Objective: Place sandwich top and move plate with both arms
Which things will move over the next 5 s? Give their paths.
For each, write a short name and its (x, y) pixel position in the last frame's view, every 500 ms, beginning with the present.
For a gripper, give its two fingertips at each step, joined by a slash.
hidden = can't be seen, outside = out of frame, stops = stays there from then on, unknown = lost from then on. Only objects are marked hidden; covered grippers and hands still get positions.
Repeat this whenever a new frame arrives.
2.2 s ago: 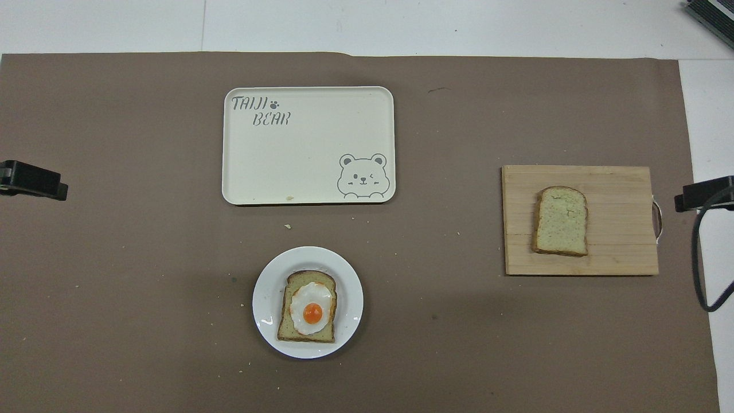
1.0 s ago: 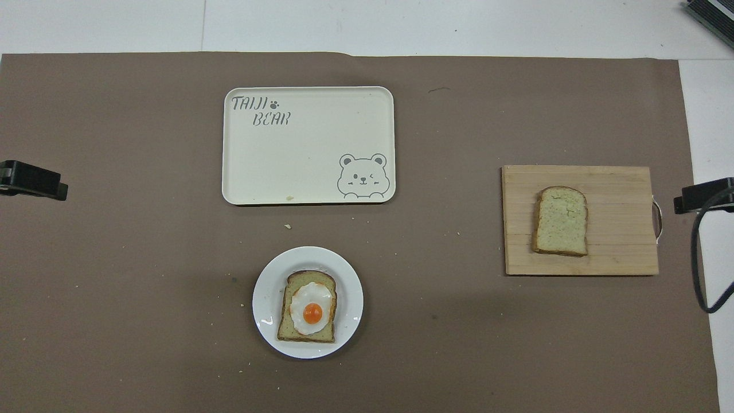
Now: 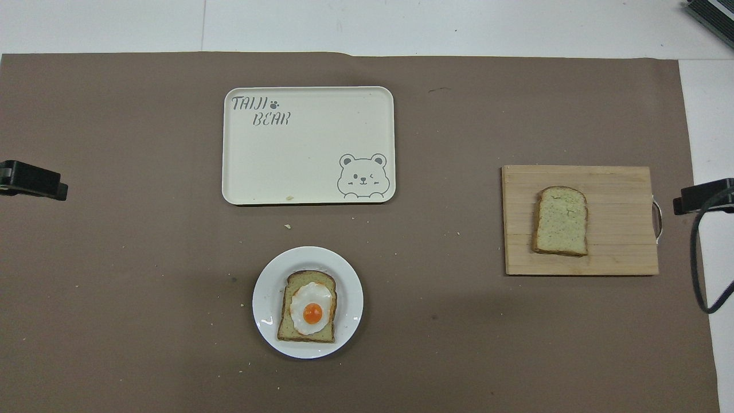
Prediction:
robot's right gripper: outside/(680, 206) outside/(680, 206) outside/(679, 205) outside/(678, 206) outside/(677, 207) outside/(677, 207) outside/(673, 207) (697, 209)/(640, 206) (651, 214)/(605, 208) (625, 213)/(583, 210) (602, 217)/(564, 215)

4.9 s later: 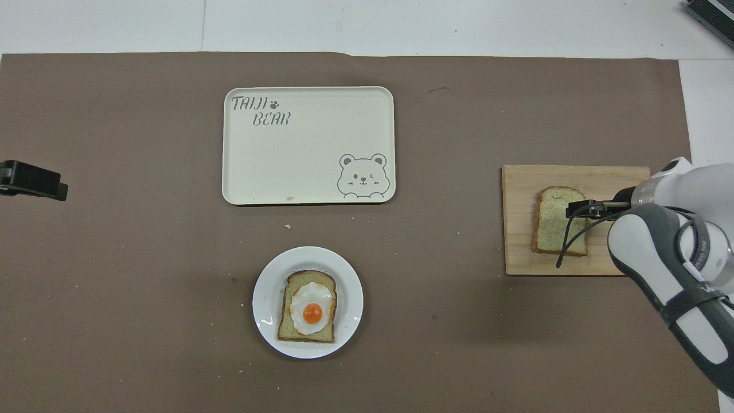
plain bread slice: (561, 221) (561, 221) (560, 221) (560, 221) (558, 220) (545, 220) (516, 228) (447, 246) (364, 270) (306, 294) (303, 298)
robot's right gripper: (607, 215)/(568, 212) (597, 217)/(561, 214) (583, 218)/(563, 217) (578, 217)/(574, 217) (577, 218)/(575, 217) (574, 211)/(572, 211) (539, 218)/(536, 219) (470, 236)/(468, 237) (383, 263)/(381, 263) (328, 289)/(325, 289) (325, 295)/(322, 295)

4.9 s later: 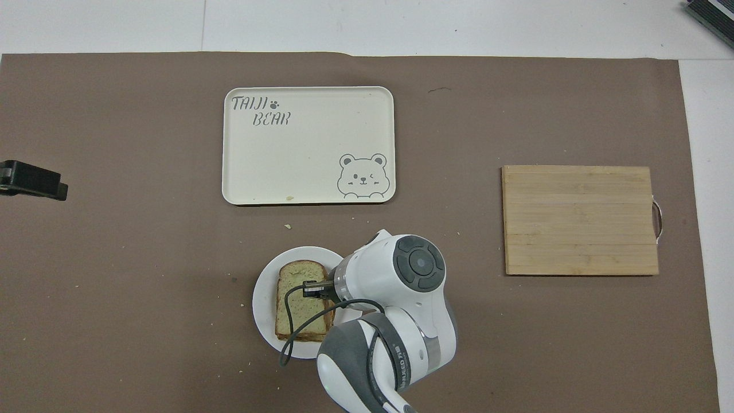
robot's left gripper: (60, 195)/outside (60, 195)/outside (60, 195)/outside (60, 195)/outside (60, 195)/outside (60, 195)/outside (60, 195)/outside (60, 195)/outside (79, 218)/(19, 218) (155, 249)/(111, 250) (209, 273)/(180, 268)
robot's right gripper: (324, 293)/(322, 294) (337, 290)/(321, 291) (385, 247)/(343, 251) (454, 233)/(410, 235) (515, 230)/(469, 229) (585, 222)/(536, 217) (636, 208)/(583, 202) (680, 198)/(620, 192) (728, 202)/(658, 196) stops

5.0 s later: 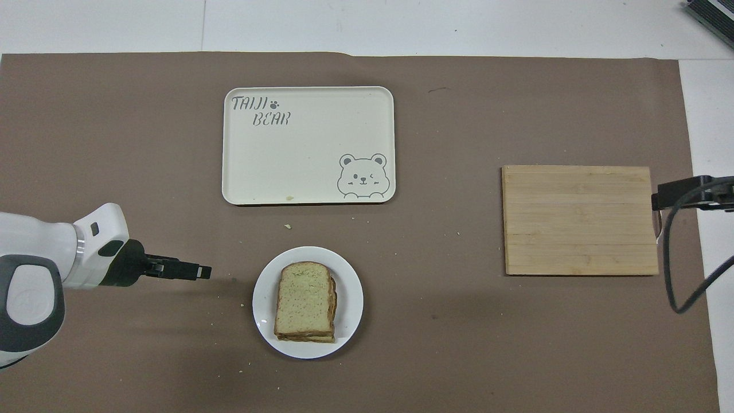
plain bread slice: (305, 299) (305, 299) (305, 299) (308, 299) (310, 301) (297, 274) (279, 227) (271, 177) (275, 145) (296, 138) (302, 134)
round white plate: (307, 302) (307, 302) (307, 302) (310, 302) (310, 298) (298, 270) (282, 225) (272, 177) (275, 145) (295, 138) (302, 137)
bread slice with fried egg: (307, 306) (307, 306) (307, 306) (310, 306) (310, 304) (298, 277) (282, 232) (274, 183) (277, 151) (297, 144) (305, 141)
robot's left gripper: (208, 272)/(179, 268) (240, 301)/(217, 295) (267, 311)/(253, 307) (277, 312)/(266, 310) (283, 307)/(280, 307) (268, 282)/(266, 282) (249, 236)/(247, 237) (239, 193)/(237, 194) (242, 161)/(240, 163) (263, 153)/(261, 154) (269, 145)/(258, 154)

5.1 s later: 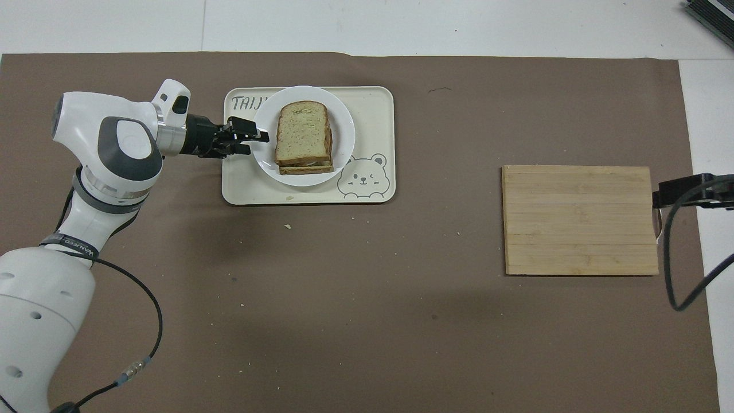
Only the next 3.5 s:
robot's left gripper: (266, 137)/(249, 150) (233, 119)/(206, 136) (168, 125)/(127, 136) (102, 157)/(44, 159) (82, 176)/(20, 176) stops
robot's right gripper: (726, 201)/(658, 199) (726, 201)/(658, 199) (726, 201)/(658, 199) (726, 201)/(658, 199) (726, 201)/(657, 199) (726, 202)/(657, 200) (724, 203)/(655, 202) (706, 202)/(639, 202)

